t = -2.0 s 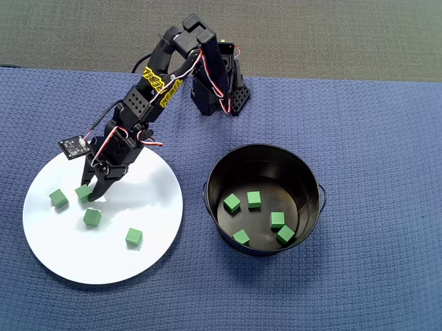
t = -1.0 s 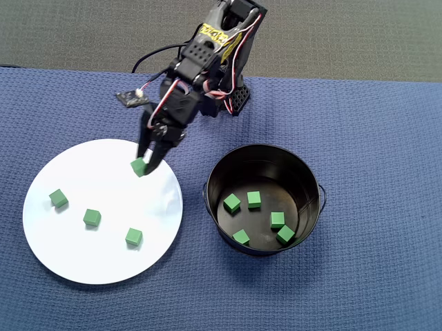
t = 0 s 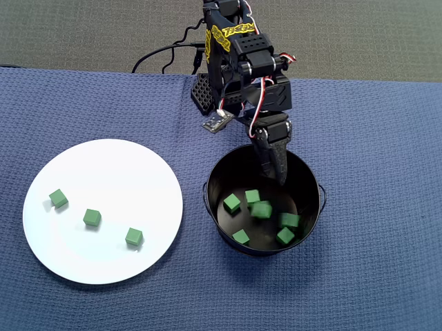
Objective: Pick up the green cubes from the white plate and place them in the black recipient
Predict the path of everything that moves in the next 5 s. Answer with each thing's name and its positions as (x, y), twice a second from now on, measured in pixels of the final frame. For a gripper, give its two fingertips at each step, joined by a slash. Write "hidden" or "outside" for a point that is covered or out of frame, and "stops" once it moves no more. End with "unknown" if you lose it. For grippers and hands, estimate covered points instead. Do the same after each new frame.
green cube: (261, 210) (246, 212) stops
green cube: (59, 199) (59, 199) (59, 199) (59, 199) (59, 199) (59, 199) (58, 197) (58, 195) (57, 192) (74, 182) (102, 167)
gripper: (270, 177)/(277, 181) (187, 179)/(195, 185) (118, 180)/(126, 187) (103, 184)/(110, 192) (86, 185)/(91, 194) (74, 191)/(79, 200) (70, 197)/(75, 206) (58, 190)/(62, 199) (51, 188)/(56, 197) (48, 188)/(49, 190) (67, 165)/(68, 167)

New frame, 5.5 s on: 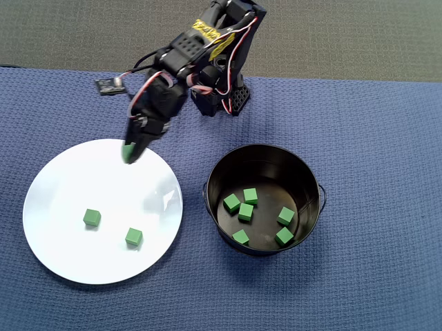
green cube: (130, 152) (187, 149) (251, 170) (280, 199) stops
green cube: (92, 217) (92, 217) (92, 217) (92, 217) (92, 217) (92, 217) (92, 217) (92, 217) (92, 217) (91, 217) (88, 209)
gripper: (127, 156)/(128, 158) (185, 153)/(186, 154) (252, 166)/(253, 167) (239, 165)/(256, 174) (118, 161)/(123, 172) (79, 175)/(81, 187) (74, 191)/(75, 204) (85, 205)/(85, 218) (85, 215)/(87, 226) (90, 216)/(92, 223) (89, 216)/(90, 218)

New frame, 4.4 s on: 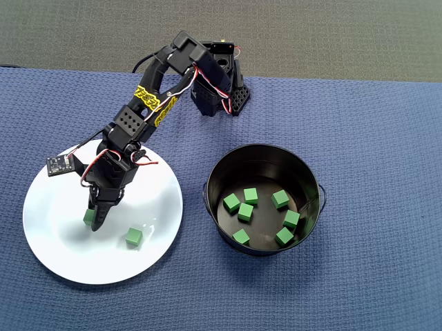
green cube: (92, 217) (88, 215) (88, 183) (158, 185) (229, 187) (264, 200) (277, 221) stops
gripper: (90, 216)/(92, 225) (89, 217)/(89, 218) (87, 185)/(88, 187) (170, 146)/(170, 147) (246, 168)/(247, 169) (239, 168)/(249, 175) (144, 182)/(153, 192) (123, 201)/(135, 210) (123, 209)/(134, 217) (120, 221)/(130, 229) (119, 228)/(129, 235)

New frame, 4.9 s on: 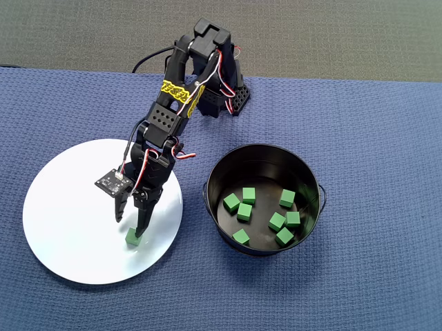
green cube: (134, 237) (133, 239) (133, 239) (133, 239) (133, 239) (133, 239) (132, 235) (130, 230) (131, 197) (195, 146) (238, 196)
gripper: (119, 226)/(129, 234) (117, 230)/(127, 237) (121, 226)/(131, 233) (124, 232)/(135, 238) (128, 236)/(139, 242) (127, 238)/(136, 243) (125, 239)/(134, 244) (122, 239)/(124, 241) (124, 199)/(125, 201) (196, 143)/(196, 143) (241, 172)/(242, 177)

